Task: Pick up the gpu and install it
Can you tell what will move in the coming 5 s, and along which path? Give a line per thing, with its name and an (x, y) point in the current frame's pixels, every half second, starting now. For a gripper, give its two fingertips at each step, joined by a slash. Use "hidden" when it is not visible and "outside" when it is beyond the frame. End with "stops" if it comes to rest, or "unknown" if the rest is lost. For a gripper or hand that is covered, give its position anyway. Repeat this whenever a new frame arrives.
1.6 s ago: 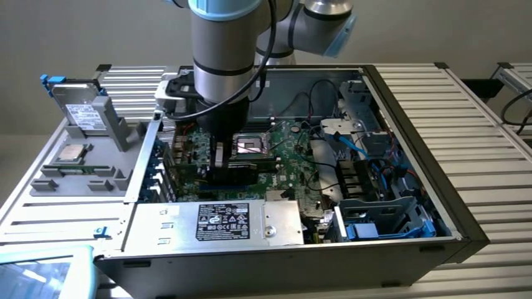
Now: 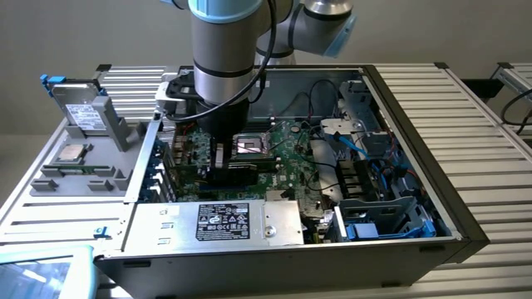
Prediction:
gripper: (221, 170)/(221, 178) (221, 170)/(221, 178) (221, 170)/(221, 178) (221, 170)/(221, 178) (221, 170)/(221, 178) (221, 170)/(221, 178) (221, 168)/(220, 180) (222, 165)/(220, 181) (220, 157)/(219, 174) (219, 149)/(218, 165) (218, 144)/(217, 153)

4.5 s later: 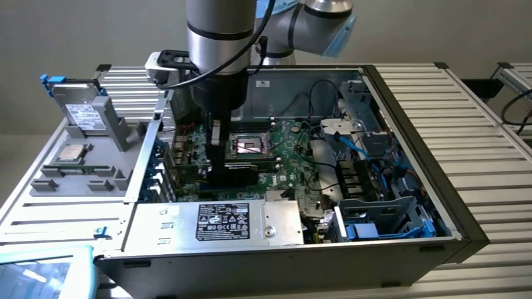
gripper: (219, 149)/(218, 165) (218, 144)/(217, 153) (222, 147)/(222, 149) (223, 147)/(223, 149) (223, 147)/(223, 149) (223, 147)/(223, 149) (219, 147)/(219, 149) (211, 148)/(211, 150) (203, 149)/(203, 151) (200, 150)/(199, 152) (200, 153)/(200, 155)

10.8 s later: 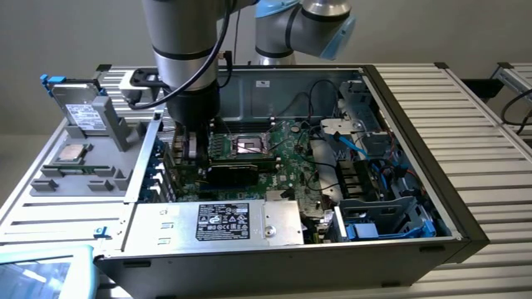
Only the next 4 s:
gripper: (203, 164)/(203, 166) (203, 164)/(203, 166) (203, 165)/(203, 167) (203, 166)/(203, 168) (203, 166)/(203, 168) (203, 164)/(203, 166) (202, 160)/(202, 162) (208, 160)/(208, 162) (221, 160)/(221, 162)

